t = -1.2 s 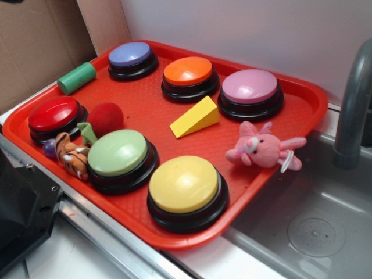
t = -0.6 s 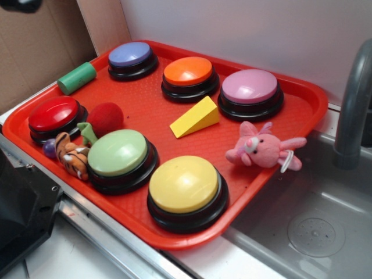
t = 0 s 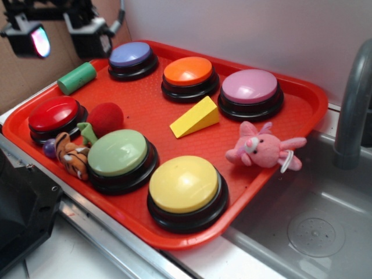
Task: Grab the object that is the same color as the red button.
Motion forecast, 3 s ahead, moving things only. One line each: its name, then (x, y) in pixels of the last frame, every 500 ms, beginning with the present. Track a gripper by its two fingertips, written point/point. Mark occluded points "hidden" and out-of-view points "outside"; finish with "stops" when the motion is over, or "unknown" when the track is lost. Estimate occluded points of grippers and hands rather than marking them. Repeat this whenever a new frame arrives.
red plush radish with green leaves: (102, 122) (102, 122) (102, 122) (101, 122) (97, 111) (87, 72) (79, 23)
robot's right gripper: (47, 59)/(96, 60) (73, 99)/(121, 100) (81, 115)/(126, 115) (84, 123)/(127, 122) (89, 123)/(118, 121) (83, 72)/(111, 70) outside

